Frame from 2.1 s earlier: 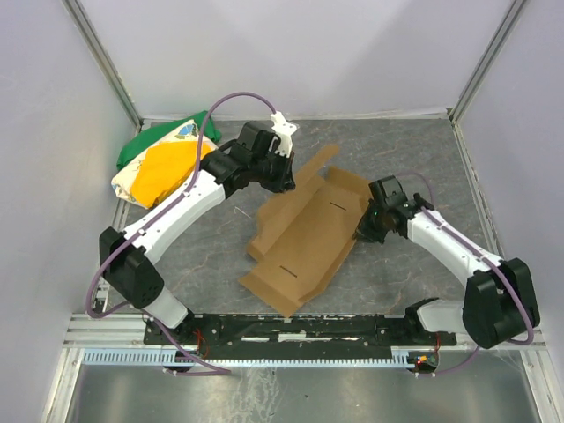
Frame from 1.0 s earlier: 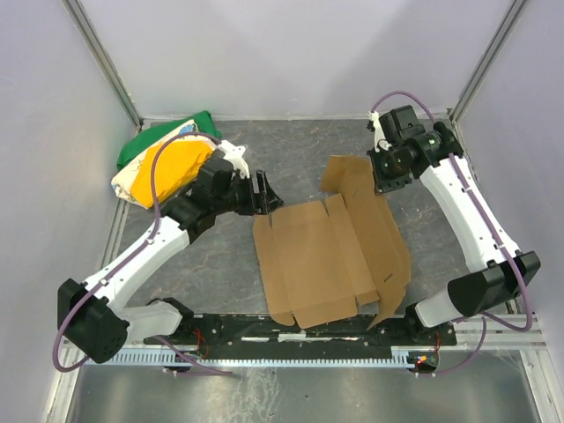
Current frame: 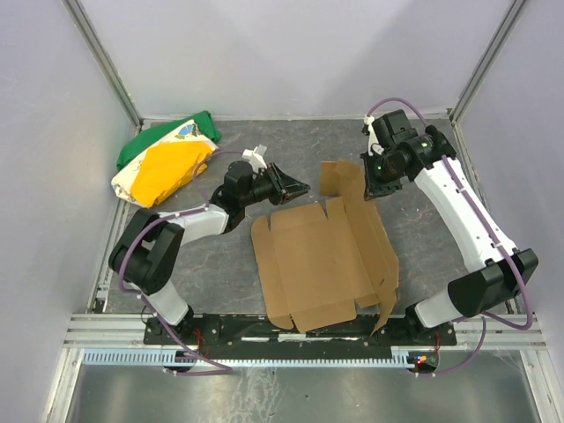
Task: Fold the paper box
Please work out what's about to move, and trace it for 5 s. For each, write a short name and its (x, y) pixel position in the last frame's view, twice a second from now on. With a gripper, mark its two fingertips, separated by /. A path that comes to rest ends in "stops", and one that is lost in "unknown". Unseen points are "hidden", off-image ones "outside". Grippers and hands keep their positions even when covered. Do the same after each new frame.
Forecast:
robot's left gripper: (307, 189)/(309, 187) (316, 203)/(318, 200) (327, 200)/(329, 197) (324, 201)/(326, 198) (324, 199)/(327, 196) (315, 197)/(317, 194) (331, 187)/(333, 185) (331, 198)/(333, 196) (338, 209)/(339, 207) (335, 235)/(339, 231) (318, 221)/(326, 218)

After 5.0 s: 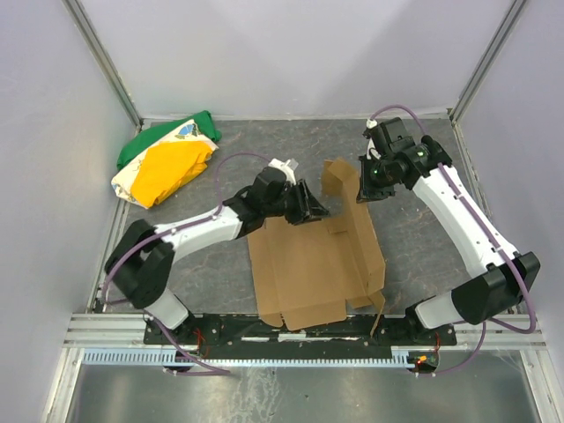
brown cardboard box: (317, 254) (329, 252) (332, 256) (333, 258) (324, 245) (316, 227) stops
robot's left gripper: (321, 218)/(329, 214) (304, 238)/(314, 235) (333, 273)/(341, 278) (331, 283)/(340, 296) (332, 277)/(341, 291) (320, 244)/(335, 259) (325, 248)/(339, 266) (337, 265)/(348, 286) (340, 259)/(351, 275) (329, 248)/(339, 260) (330, 249)/(340, 261)
robot's right gripper: (359, 200)/(359, 200) (375, 198)/(375, 198) (376, 199)/(376, 199) (373, 200)/(373, 200) (373, 196)/(373, 196) (359, 171)/(359, 171) stops

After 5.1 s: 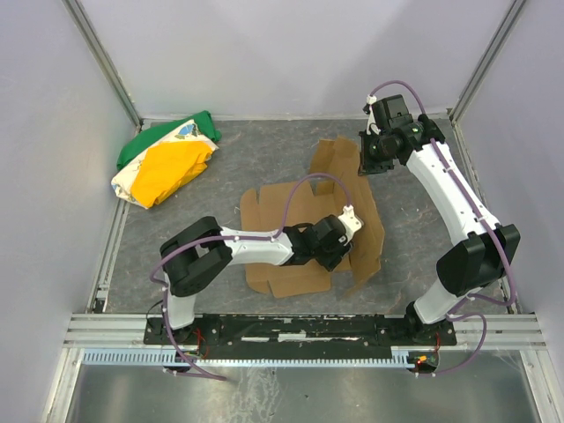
brown cardboard box: (315, 225) (315, 226) (314, 228) (312, 233) (310, 239) (309, 242) stops
robot's left gripper: (328, 248)/(339, 260) (282, 184)/(305, 192) (267, 153)/(289, 151) (296, 141)/(311, 137) (306, 149)/(317, 144) (305, 159)/(315, 155) (301, 155)/(312, 151) (298, 151)/(308, 148) (294, 184)/(306, 196) (300, 162)/(312, 178) (309, 169)/(318, 183)
robot's right gripper: (359, 172)/(359, 172) (359, 174)/(359, 174) (359, 175)/(359, 175) (357, 178)/(357, 178) (347, 183)/(350, 183) (330, 185)/(344, 185) (327, 192)/(339, 192) stops

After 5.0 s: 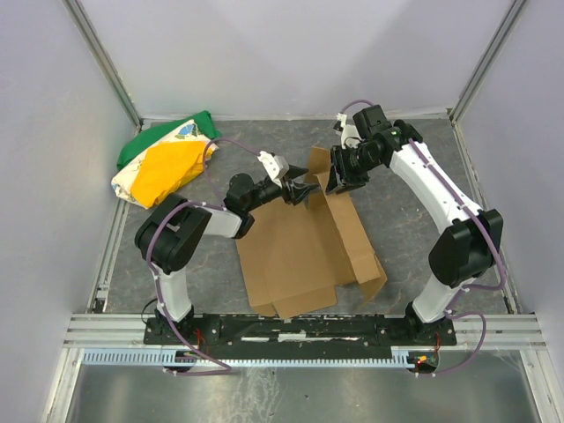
brown cardboard box: (307, 243) (307, 243) (307, 244) (308, 244) (310, 238) (313, 227) (308, 226) stops
robot's left gripper: (309, 169)/(318, 184) (310, 170)/(319, 185) (321, 174)/(321, 174) (319, 179)/(319, 179) (312, 171)/(312, 171) (295, 160)/(296, 160) (279, 161)/(279, 161) (272, 168)/(272, 168) stops
robot's right gripper: (326, 192)/(336, 192) (325, 192)/(335, 192) (325, 191)/(335, 191) (327, 188)/(338, 188) (373, 182)/(389, 182) (375, 195)/(391, 195) (368, 202)/(384, 199) (364, 195)/(377, 192) (368, 196)/(385, 194) (367, 192)/(383, 191) (363, 195)/(365, 195)

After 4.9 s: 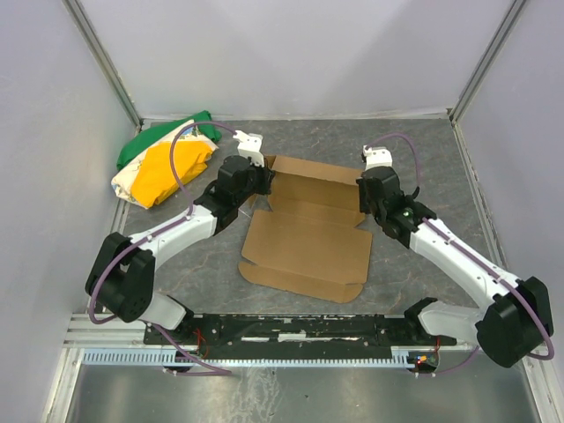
robot's right gripper: (365, 194)/(367, 194) (356, 199)/(358, 199) (352, 202)/(357, 204) (360, 190)/(371, 191) (405, 191)/(423, 199) (407, 192)/(426, 201) (392, 198)/(409, 207) (390, 198)/(408, 204) (391, 209)/(409, 215) (380, 211)/(397, 216) (366, 224)/(385, 226)

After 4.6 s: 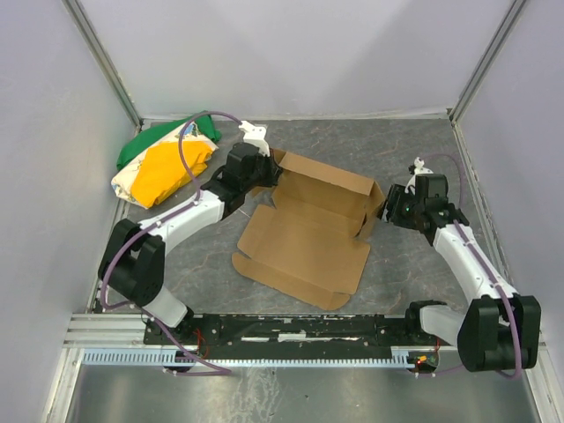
robot's left gripper: (282, 170)/(282, 170) (278, 181)/(278, 181) (276, 184)/(276, 184) (275, 187)/(275, 187) (275, 188)/(275, 188) (275, 190)/(275, 190) (276, 187)/(276, 187) (276, 187)/(276, 187) (274, 194)/(274, 194) (275, 200)/(275, 200) (266, 192)/(268, 192)
robot's right gripper: (377, 214)/(394, 219) (362, 223)/(381, 225) (357, 228)/(376, 228) (350, 224)/(369, 223) (345, 219)/(364, 217) (349, 216)/(362, 216) (345, 212)/(364, 212) (355, 211)/(358, 211) (354, 209)/(360, 209) (352, 207)/(353, 207) (355, 210)/(355, 210)

